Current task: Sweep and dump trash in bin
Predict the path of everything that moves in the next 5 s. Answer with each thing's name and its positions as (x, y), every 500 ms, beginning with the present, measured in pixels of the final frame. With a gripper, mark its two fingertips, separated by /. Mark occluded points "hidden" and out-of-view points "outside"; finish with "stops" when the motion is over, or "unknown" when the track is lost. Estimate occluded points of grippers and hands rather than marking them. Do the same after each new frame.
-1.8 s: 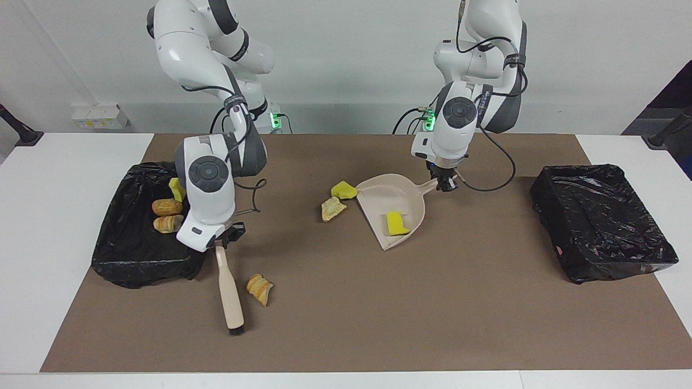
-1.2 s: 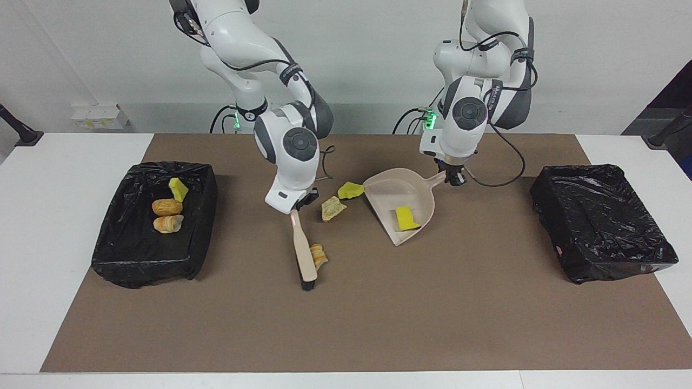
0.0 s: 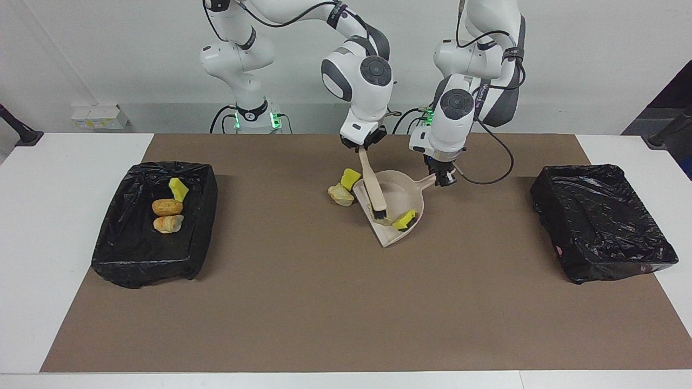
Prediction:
beige hand brush: (372, 184) (342, 171) (323, 172) (331, 175) (353, 181) (376, 181) (388, 174) (399, 172) (397, 169) (386, 166) (376, 164)
beige dustpan: (390, 203) (394, 201) (399, 189) (397, 189) (396, 189) (396, 190) (398, 193) (399, 197) (401, 200) (407, 204) (423, 203)
small croissant: (382, 216) (381, 210) (385, 198) (383, 198) (396, 194) (411, 189) (415, 192) (418, 201) (413, 214) (420, 219) (437, 219)
pale pastry piece: (341, 194) (341, 194) (341, 194) (348, 195) (369, 193) (391, 188) (403, 186) (410, 192) (410, 194) (405, 197) (416, 196)
yellow-green sponge: (404, 219) (407, 218) (408, 208) (405, 207) (407, 203) (406, 205) (407, 207) (408, 211) (397, 219) (401, 224) (419, 224)
yellow-green sponge: (350, 178) (350, 178) (350, 178) (353, 177) (362, 177) (370, 174) (374, 174) (386, 182) (388, 185) (388, 189) (402, 187)
robot's left gripper: (432, 177)/(437, 184) (438, 178)/(443, 185) (444, 170)/(447, 178) (439, 168)/(443, 176) (439, 169)/(443, 176) (439, 169)/(443, 177) (440, 172)/(444, 179) (442, 174)/(446, 181) (444, 177)/(449, 184) (448, 178)/(453, 185) (464, 176)/(471, 183)
robot's right gripper: (357, 151)/(365, 150) (331, 136)/(339, 135) (315, 139)/(323, 139) (314, 147)/(321, 147) (347, 154)/(354, 153) (368, 153)/(375, 152) (376, 147)/(383, 146) (387, 144)/(394, 142) (387, 141)/(394, 139) (373, 136)/(381, 134) (361, 137)/(369, 136)

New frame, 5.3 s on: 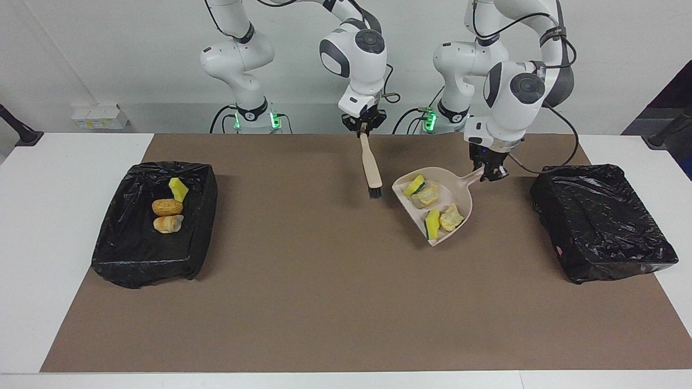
beige dustpan: (435, 202) (482, 183) (540, 170) (606, 158) (650, 164) (645, 184) (651, 188) (656, 191) (659, 192) (660, 185) (615, 206)
small croissant: (451, 218) (503, 199) (567, 184) (637, 171) (681, 179) (638, 212) (593, 229) (587, 230) stops
pale pastry piece: (426, 194) (471, 178) (528, 165) (592, 155) (638, 162) (622, 182) (590, 197) (577, 202) (577, 202) (577, 202) hidden
yellow-green sponge: (432, 224) (484, 207) (550, 193) (621, 182) (661, 190) (608, 218) (588, 217) (586, 214) (587, 212) (587, 212) hidden
yellow-green sponge: (414, 185) (456, 168) (511, 156) (574, 146) (618, 154) (613, 170) (622, 178) (620, 194) (613, 211) (619, 217) (611, 226)
robot's left gripper: (478, 172)/(484, 179) (520, 147)/(527, 154) (573, 132)/(583, 138) (632, 114)/(643, 120) outside outside outside outside outside outside (646, 142)/(662, 146)
robot's right gripper: (359, 136)/(367, 135) (367, 137)/(373, 137) (367, 141)/(373, 141) (364, 144)/(370, 145) (363, 146)/(371, 146) (360, 147)/(379, 147) (341, 153)/(370, 154) (278, 171)/(310, 174) (205, 161)/(242, 165) (195, 147)/(232, 152) (194, 149)/(231, 154)

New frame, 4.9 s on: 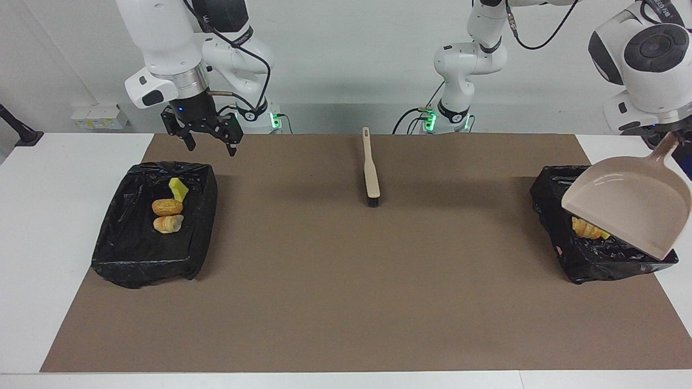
beige dustpan: (633, 202) (544, 221) (453, 238) (396, 263) (372, 263) (367, 257) stops
robot's left gripper: (665, 136)/(681, 140) (556, 161)/(570, 163) (451, 180)/(463, 182) (394, 210)/(405, 211) (370, 214)/(380, 215) (365, 212)/(375, 213) (362, 211)/(374, 212) (384, 217)/(414, 215) (434, 221)/(464, 218) (495, 200)/(528, 202) (529, 180)/(564, 182)

